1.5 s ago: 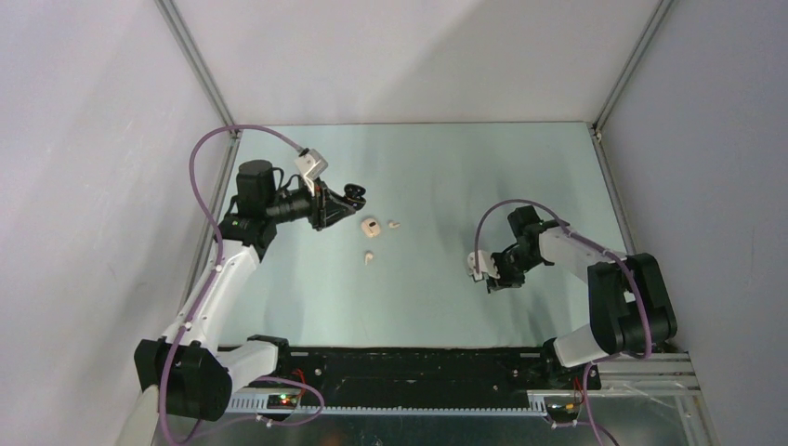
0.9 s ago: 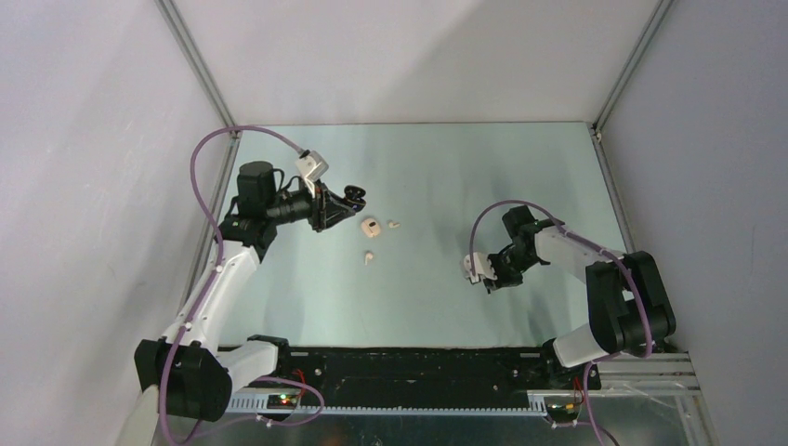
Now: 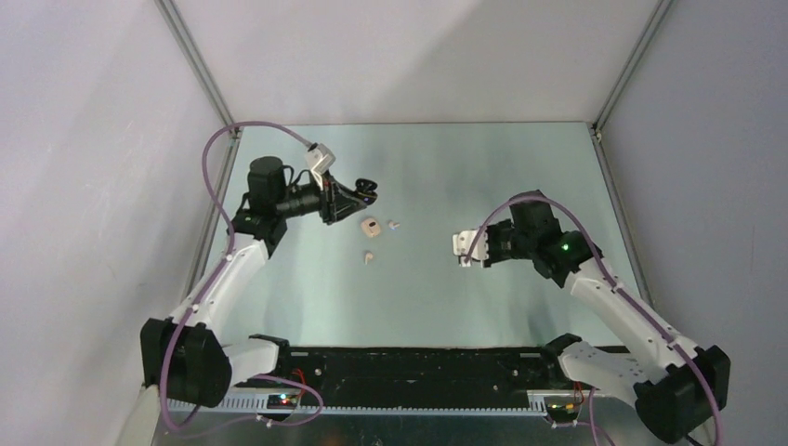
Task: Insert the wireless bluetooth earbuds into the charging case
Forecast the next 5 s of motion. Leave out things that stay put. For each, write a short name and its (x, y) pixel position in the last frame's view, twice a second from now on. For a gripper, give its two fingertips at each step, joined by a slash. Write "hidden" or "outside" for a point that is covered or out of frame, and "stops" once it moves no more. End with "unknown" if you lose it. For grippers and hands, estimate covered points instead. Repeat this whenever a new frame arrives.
black charging case: (366, 191) (368, 192) (370, 193) (372, 194) (373, 195) (375, 196) (377, 197) (379, 198) (381, 199) stops
robot's left gripper: (364, 199)/(367, 204) (392, 192)/(395, 197) stops
robot's right gripper: (475, 241)/(475, 236) (443, 189)/(445, 184) (422, 178)/(423, 174) (416, 174)/(417, 170) (414, 175)/(415, 172) (413, 175)/(414, 172) (408, 180)/(409, 177) (408, 180)/(409, 177) (407, 182)/(406, 179) stops

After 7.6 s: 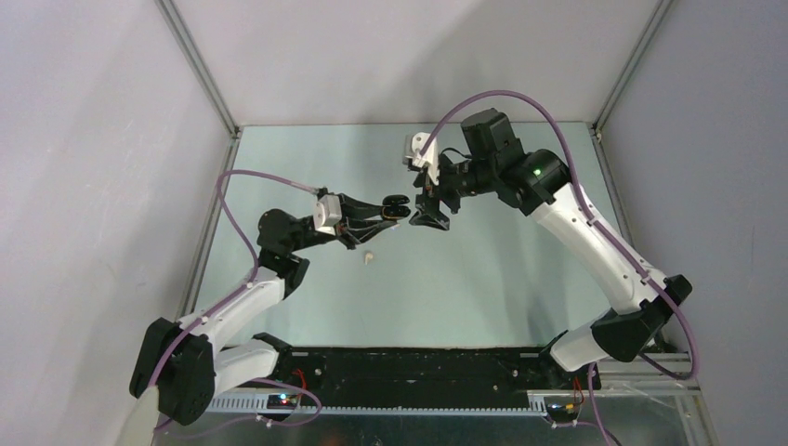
black charging case: (395, 207) (395, 206) (395, 204) (361, 196) (323, 188) (310, 190) (298, 191) (285, 193) (273, 195) (261, 197) (264, 201)
robot's left gripper: (395, 212)/(396, 220) (395, 212)/(396, 220) (395, 211)/(397, 220) (361, 195)/(365, 201) (318, 197)/(324, 201) (312, 222)/(317, 226) (280, 215)/(287, 217) (265, 205)/(272, 206) stops
robot's right gripper: (410, 220)/(414, 186) (407, 217)/(411, 183) (404, 214)/(409, 182) (431, 225)/(440, 193) (408, 247)/(408, 236) (401, 285)/(396, 278) (349, 314)/(344, 310) (329, 337)/(319, 333) (322, 344)/(311, 343) (326, 346)/(315, 347) (333, 352)/(320, 352)

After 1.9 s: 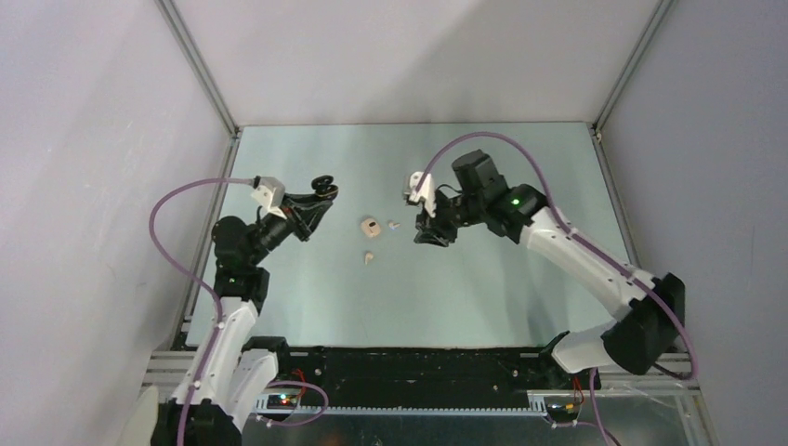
black charging case: (325, 187) (313, 189) (300, 191) (287, 193) (275, 195) (262, 197) (263, 200) (266, 203) (267, 197) (269, 192) (270, 190)
robot's left gripper: (325, 195)/(330, 199) (314, 220)/(318, 224) (288, 221)/(295, 223) (265, 204)/(272, 205) (265, 206)/(272, 206) (265, 206)/(272, 207) (266, 208)/(273, 209) (270, 212)/(278, 213) (272, 213)/(279, 214) (272, 201)/(279, 203) (272, 197)/(279, 200)
robot's right gripper: (414, 240)/(415, 229) (404, 278)/(399, 271) (357, 308)/(353, 304) (331, 335)/(321, 331) (322, 344)/(312, 342) (325, 345)/(315, 346) (334, 352)/(322, 353) (329, 352)/(319, 351) (322, 349)/(322, 349) (326, 326)/(326, 326) (352, 319)/(345, 310)

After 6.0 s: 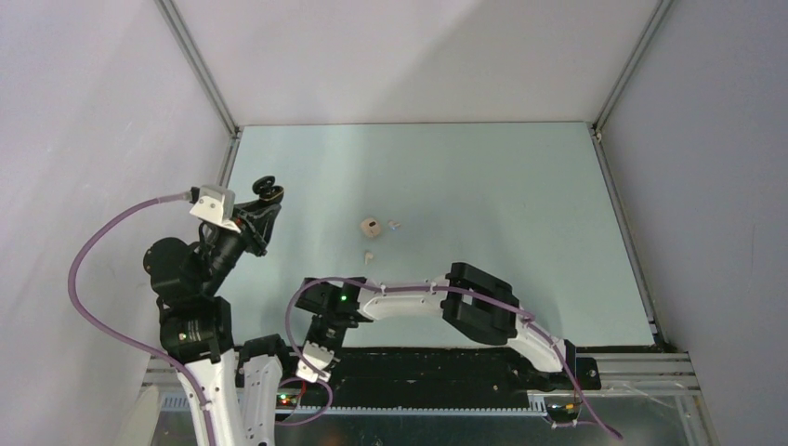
robot's right gripper: (320, 353)/(311, 349) (318, 352)/(308, 351) (317, 349)/(316, 349) (329, 321)/(329, 321) (368, 334)/(358, 330) (352, 344)/(341, 343) (353, 342)/(340, 343) (358, 349)/(346, 352) (358, 348)/(346, 350) (350, 347)/(348, 347) (352, 330)/(352, 330)

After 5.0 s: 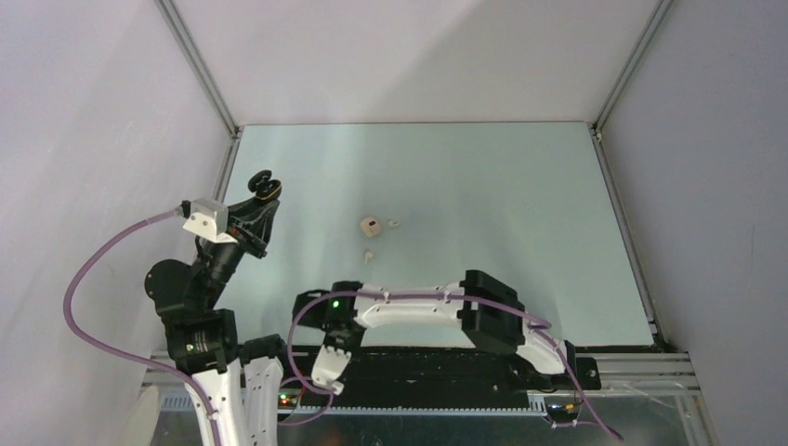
black charging case: (265, 185) (265, 177) (263, 179) (262, 184) (263, 188) (271, 181) (300, 168) (317, 168) (322, 172) (321, 176) (319, 177)
robot's left gripper: (268, 193)/(276, 196) (268, 186)/(276, 189) (267, 187)/(275, 191) (265, 192)/(274, 195) (267, 196)/(275, 199) (270, 188)/(278, 191) (304, 177)/(310, 182) (318, 177)/(323, 182) (321, 179)/(326, 185) (320, 184)/(325, 190) (315, 184)/(321, 190)
robot's right gripper: (352, 329)/(352, 329) (370, 319)/(362, 313) (364, 351)/(350, 347) (356, 351)/(342, 350) (346, 351)/(344, 351) (342, 343)/(340, 342) (411, 291)/(411, 289) (440, 261)/(448, 256) (453, 235)/(459, 229) (448, 260)/(448, 253) (439, 266)/(446, 259)

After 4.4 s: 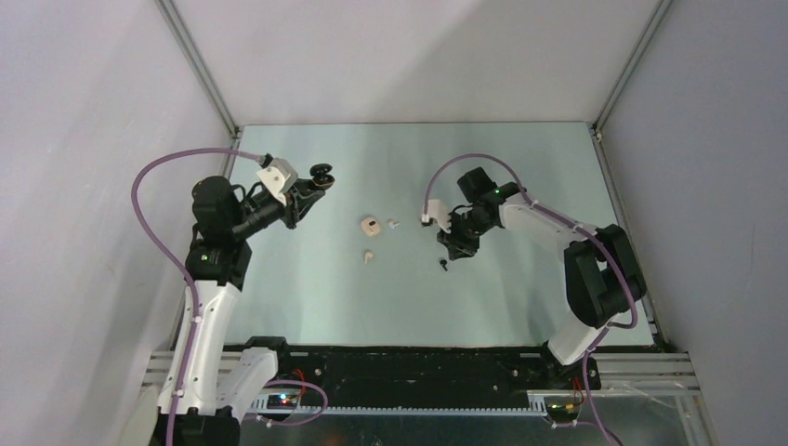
black charging case: (321, 176) (319, 177) (317, 178) (316, 181) (323, 183) (361, 200) (387, 234) (390, 245) stops
black earbud: (443, 264) (443, 264) (443, 264) (443, 264) (443, 258) (441, 234) (418, 247) (405, 256) hidden hidden hidden
robot's left gripper: (320, 184)/(325, 190) (316, 184)/(321, 190) (315, 187)/(321, 193) (315, 189)/(321, 195) (316, 190)/(321, 196) (361, 205)/(362, 213) (387, 242)/(385, 250) (389, 248)/(386, 256) stops
robot's right gripper: (450, 258)/(450, 252) (439, 268)/(446, 260) (435, 259)/(444, 252) (439, 264)/(448, 258) (440, 264)/(444, 262) (439, 222)/(439, 217) (412, 251)/(409, 245) (406, 264)/(402, 258) (402, 259)/(398, 254) (398, 259)/(394, 254) (408, 268)/(404, 263)

